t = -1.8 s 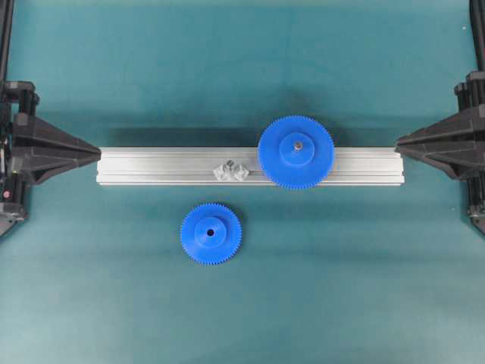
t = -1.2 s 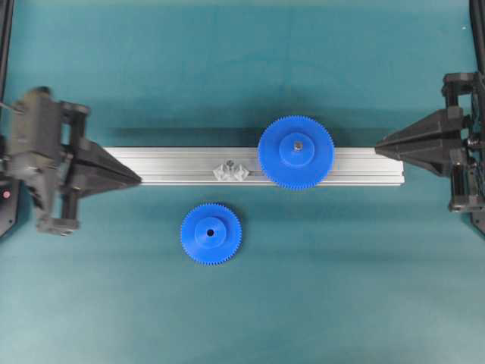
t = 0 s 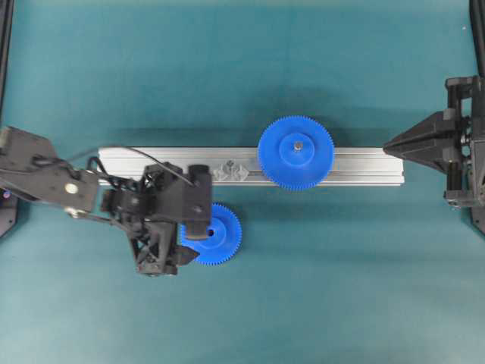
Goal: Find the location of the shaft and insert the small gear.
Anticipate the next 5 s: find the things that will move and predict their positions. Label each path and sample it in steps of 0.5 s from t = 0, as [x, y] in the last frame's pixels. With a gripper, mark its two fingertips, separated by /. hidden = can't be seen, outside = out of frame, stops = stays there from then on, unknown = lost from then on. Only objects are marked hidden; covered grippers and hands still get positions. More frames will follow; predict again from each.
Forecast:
small blue gear: [211, 234] [211, 234] [211, 234] [211, 234] [210, 233] [213, 218] [223, 186] [230, 168] [236, 166] [237, 167] [233, 165]
left gripper: [200, 254]/[201, 212] [205, 256]/[207, 212] [208, 256]/[210, 212] [212, 254]/[213, 214] [211, 251]/[212, 216] [213, 233]/[215, 203] [223, 200]/[226, 170] [231, 182]/[233, 151] [237, 181]/[238, 150] [238, 181]/[238, 150] [235, 180]/[235, 148]
right gripper: [383, 149]/[383, 145] [383, 151]/[383, 146] [387, 152]/[387, 147] [389, 152]/[389, 147] [391, 152]/[391, 147] [393, 152]/[393, 147] [396, 152]/[396, 147] [400, 152]/[400, 148] stops

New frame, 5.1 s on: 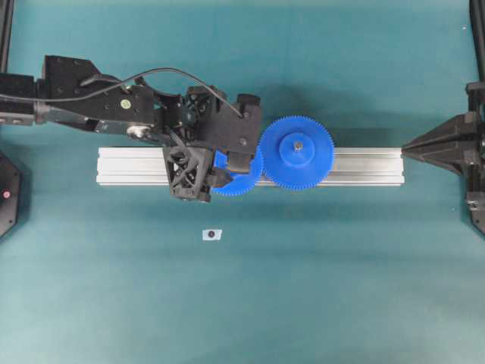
left gripper: [233, 179]/[233, 148] [233, 178]/[233, 147] [235, 178]/[234, 147] [234, 179]/[233, 146] [228, 175]/[230, 139] [226, 156]/[228, 126] [236, 141]/[236, 132] [226, 146]/[226, 139] [223, 151]/[223, 145] [228, 154]/[228, 148] [236, 157]/[236, 151]

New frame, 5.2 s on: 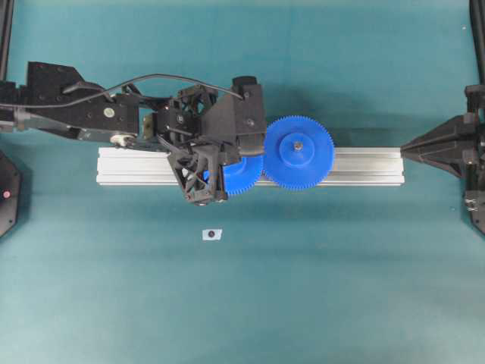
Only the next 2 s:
left gripper: [239, 158]/[239, 152] [237, 160]/[236, 154] [239, 160]/[238, 154] [233, 153]/[233, 148] [214, 167]/[214, 162]

